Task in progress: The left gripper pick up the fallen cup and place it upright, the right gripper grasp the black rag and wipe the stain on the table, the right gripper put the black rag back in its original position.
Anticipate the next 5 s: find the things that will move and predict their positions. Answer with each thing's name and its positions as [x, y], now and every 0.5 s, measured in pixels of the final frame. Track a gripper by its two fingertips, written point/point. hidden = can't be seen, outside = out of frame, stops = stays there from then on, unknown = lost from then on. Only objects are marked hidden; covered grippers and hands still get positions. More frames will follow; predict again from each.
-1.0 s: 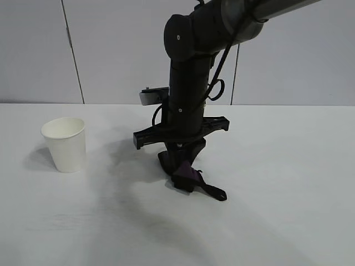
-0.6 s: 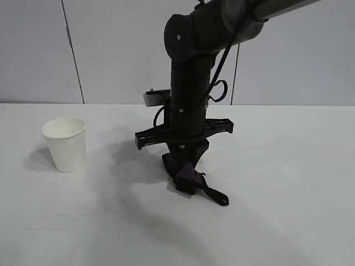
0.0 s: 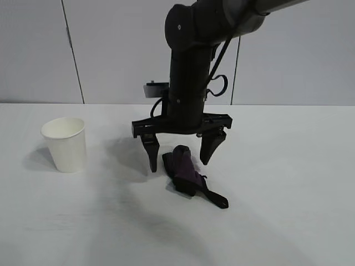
robot's right gripper: [163, 167]/[194, 163] [177, 79]/[209, 77] outside outside stops

